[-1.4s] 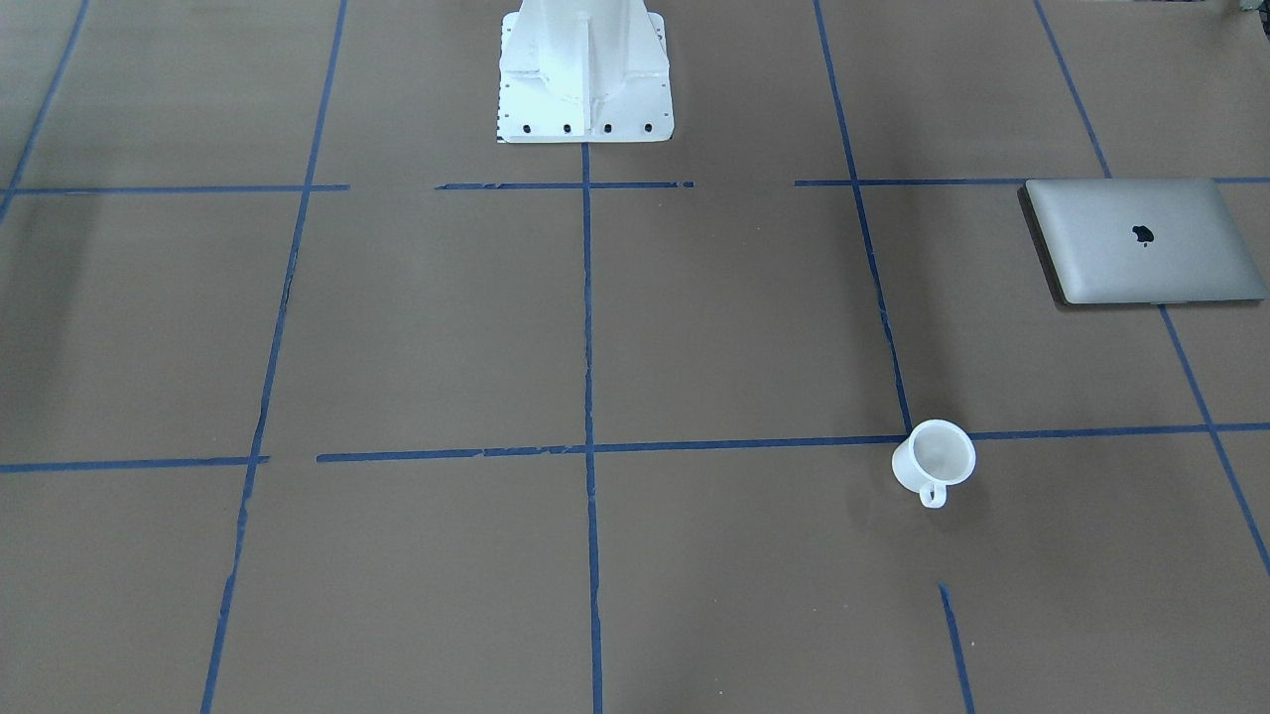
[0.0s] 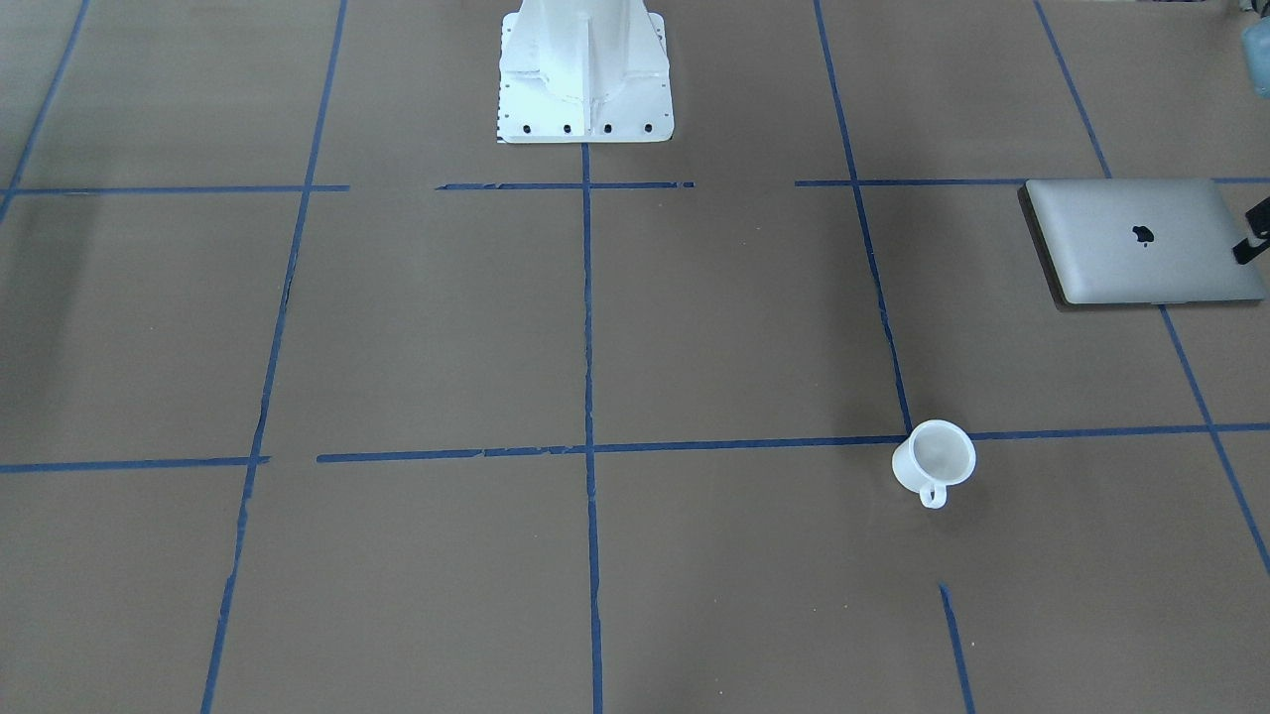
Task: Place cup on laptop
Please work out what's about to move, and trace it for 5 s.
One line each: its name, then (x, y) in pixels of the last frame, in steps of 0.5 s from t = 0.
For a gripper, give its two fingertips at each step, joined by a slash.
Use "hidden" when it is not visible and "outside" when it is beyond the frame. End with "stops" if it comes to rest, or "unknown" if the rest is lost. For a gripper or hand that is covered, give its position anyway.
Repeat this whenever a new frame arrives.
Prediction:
white cup: (933, 460) (933, 460) (933, 460) (943, 453) (999, 416) (1055, 379) (1108, 341) (1134, 293) (1161, 245) (1170, 224) (1164, 224)
robot's left gripper: outside/(1239, 260) (1140, 382)/(1068, 369) (1044, 475)/(969, 472) (969, 508)/(899, 506) (943, 502)/(899, 501) (978, 502)/(965, 502) (1123, 384)/(1110, 382) (1188, 266)/(1177, 266) (1191, 262)/(1180, 263) (1182, 260)/(1172, 262) (1177, 257)/(1162, 258)

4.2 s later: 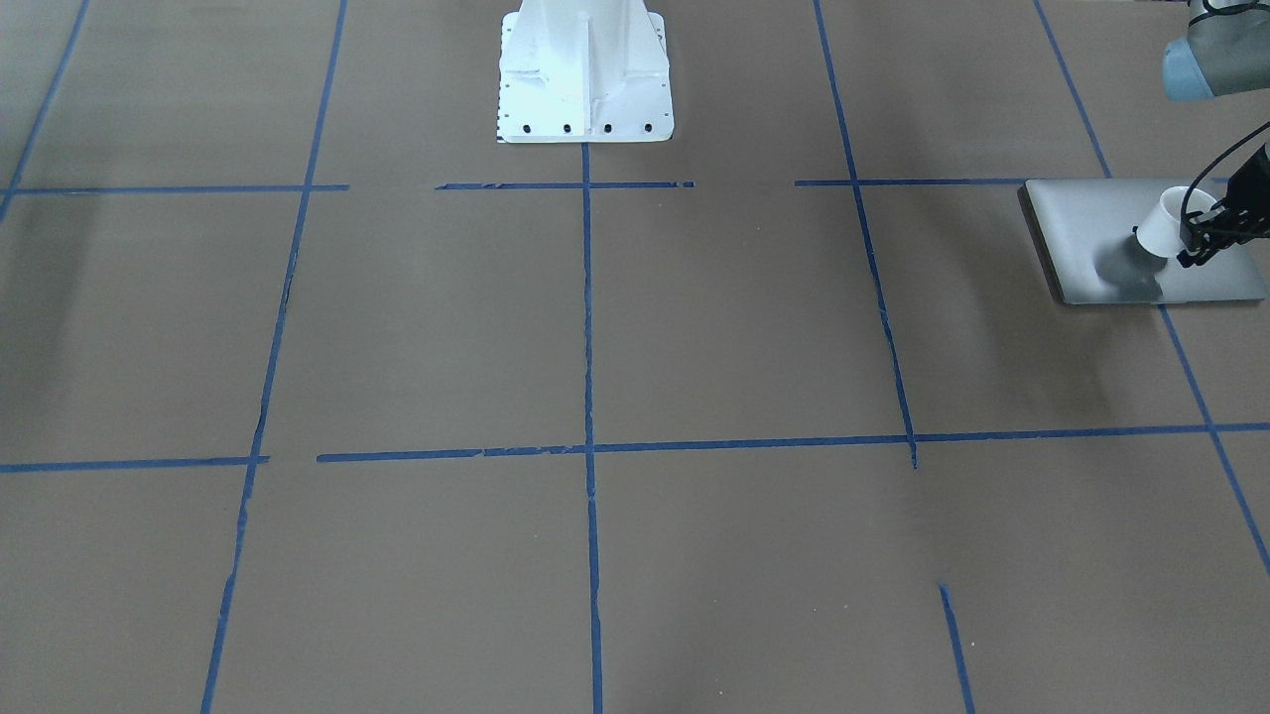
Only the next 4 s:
robot's left gripper: (1189, 263)/(1179, 264) (1176, 258)/(1167, 259) (1184, 256)/(1156, 258) (1260, 242)/(1196, 241) outside outside stops

